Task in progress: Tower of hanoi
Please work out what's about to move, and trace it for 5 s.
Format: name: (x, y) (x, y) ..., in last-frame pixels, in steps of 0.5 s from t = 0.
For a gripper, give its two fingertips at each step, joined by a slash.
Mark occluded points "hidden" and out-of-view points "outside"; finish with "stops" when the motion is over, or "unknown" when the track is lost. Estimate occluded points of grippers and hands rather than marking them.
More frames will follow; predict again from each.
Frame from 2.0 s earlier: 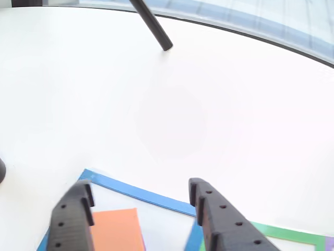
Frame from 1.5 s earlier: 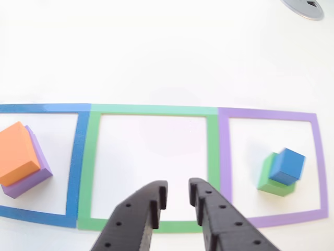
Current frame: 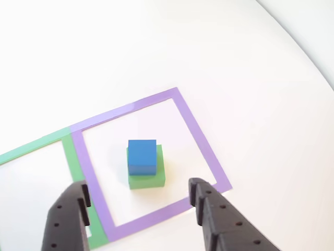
small blue cube: (142, 157) (136, 170) (131, 183) (140, 183) (153, 180) (164, 178) stops
green cube: (146, 167) (142, 184) (138, 202) (147, 206) (158, 207) (168, 208) (190, 219) (217, 181) (250, 142) (273, 165) (296, 185)
black two-finger gripper: (81, 182)/(194, 179) (69, 183)/(194, 179) (57, 184)/(194, 179) (78, 183)/(195, 179) (107, 181)/(196, 179) (130, 180)/(197, 179) stops

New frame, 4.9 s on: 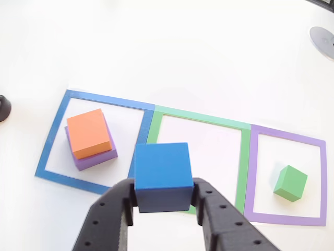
small blue cube: (164, 178) (164, 178) (164, 178) (164, 178) (164, 178) (160, 199) (104, 209) (92, 150) (73, 138) (38, 166) hidden
green cube: (290, 184) (319, 192) (324, 209) (333, 186) hidden (333, 187) (269, 191) (209, 129) (168, 108) (136, 119) (106, 177)
black two-finger gripper: (130, 180)/(197, 179) (130, 180)/(197, 179) (130, 180)/(197, 179) (130, 180)/(197, 179) (130, 180)/(197, 179) (95, 180)/(194, 179) (155, 181)/(194, 179) (161, 182)/(194, 179) (162, 182)/(194, 179) (107, 181)/(194, 179) (45, 188)/(194, 179)

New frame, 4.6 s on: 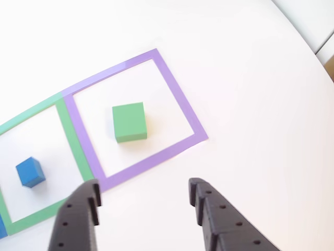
small blue cube: (31, 173) hidden hidden hidden hidden hidden hidden (105, 198) hidden (230, 184) (264, 188)
green cube: (130, 122) (100, 190) (110, 193) (123, 186) (139, 183) (153, 181) stops
black two-finger gripper: (93, 181)/(194, 179) (32, 189)/(194, 179) (30, 190)/(194, 179) (35, 188)/(194, 179) (77, 184)/(195, 179) (110, 180)/(196, 179) stops

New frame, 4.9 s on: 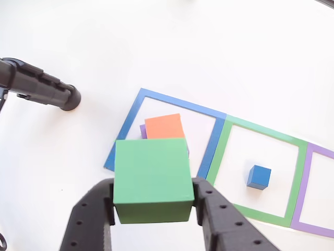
small blue cube: (259, 177) (278, 222) hidden hidden hidden hidden hidden hidden (179, 152) (161, 153) (145, 167)
green cube: (153, 181) (153, 181) (153, 181) (153, 181) (152, 181) (141, 196) (122, 208) (102, 168) (82, 127) (56, 131) (16, 145)
black two-finger gripper: (110, 180)/(196, 179) (110, 180)/(196, 179) (110, 180)/(196, 179) (110, 180)/(196, 179) (101, 180)/(196, 179) (81, 182)/(195, 179) (72, 183)/(194, 179) (117, 183)/(194, 179) (162, 182)/(194, 179) stops

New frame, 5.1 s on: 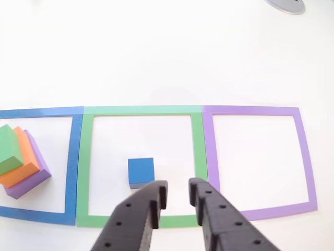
small blue cube: (141, 173) (128, 215) (125, 204) (122, 204) (137, 200) (152, 196) (164, 192) stops
green cube: (4, 151) hidden hidden hidden hidden hidden hidden hidden hidden (117, 123) (142, 138)
black two-finger gripper: (162, 182)/(194, 179) (80, 181)/(194, 179) (55, 185)/(194, 179) (55, 185)/(194, 179) (82, 183)/(195, 179) (110, 181)/(195, 179) (131, 180)/(196, 179) stops

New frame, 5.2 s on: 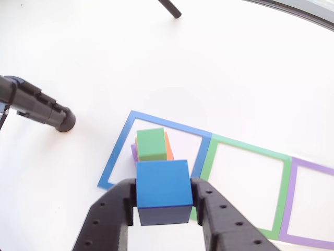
small blue cube: (164, 192) (164, 192) (164, 192) (164, 192) (164, 192) (164, 192) (163, 194) (156, 207) (138, 221) (111, 186) (83, 152)
green cube: (152, 144) (147, 197) (150, 224) (152, 221) (154, 214) (156, 208) (156, 206) (151, 216) (136, 229) (111, 193) (85, 158)
black two-finger gripper: (131, 180)/(196, 179) (131, 180)/(196, 179) (131, 180)/(196, 179) (131, 180)/(196, 179) (131, 180)/(196, 179) (131, 180)/(196, 179) (106, 181)/(195, 179) (89, 181)/(194, 179) (109, 180)/(194, 179) (128, 181)/(194, 179) (147, 181)/(194, 179)

